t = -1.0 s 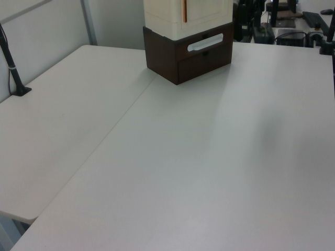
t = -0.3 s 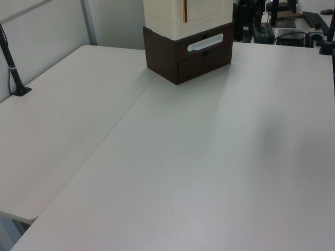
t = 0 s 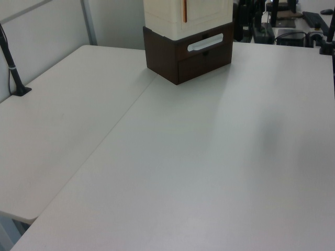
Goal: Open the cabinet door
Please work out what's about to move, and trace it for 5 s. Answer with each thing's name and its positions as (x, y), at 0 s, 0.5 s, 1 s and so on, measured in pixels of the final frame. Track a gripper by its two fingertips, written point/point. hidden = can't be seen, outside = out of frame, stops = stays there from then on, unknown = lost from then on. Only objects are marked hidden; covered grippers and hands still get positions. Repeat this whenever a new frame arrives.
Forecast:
gripper: (258, 26)/(248, 35) (258, 26)/(248, 35) (229, 23)/(217, 30) outside/(197, 3) outside/(189, 0) outside outside/(180, 5) outside/(179, 5) (191, 0)/(181, 4) (189, 1)/(181, 5) (185, 4)/(182, 6)

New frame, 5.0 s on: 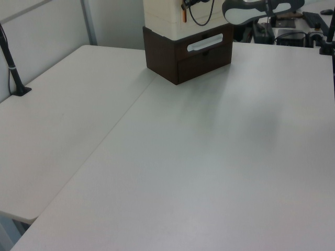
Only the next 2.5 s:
cream cabinet door with brown handle: (205, 7) (207, 8) (213, 9) (216, 10) stops
gripper: (185, 4)/(183, 6) (191, 7)/(188, 8) (210, 20)/(206, 21) (239, 34)/(229, 40) (252, 23)/(243, 31) (251, 25)/(244, 33)

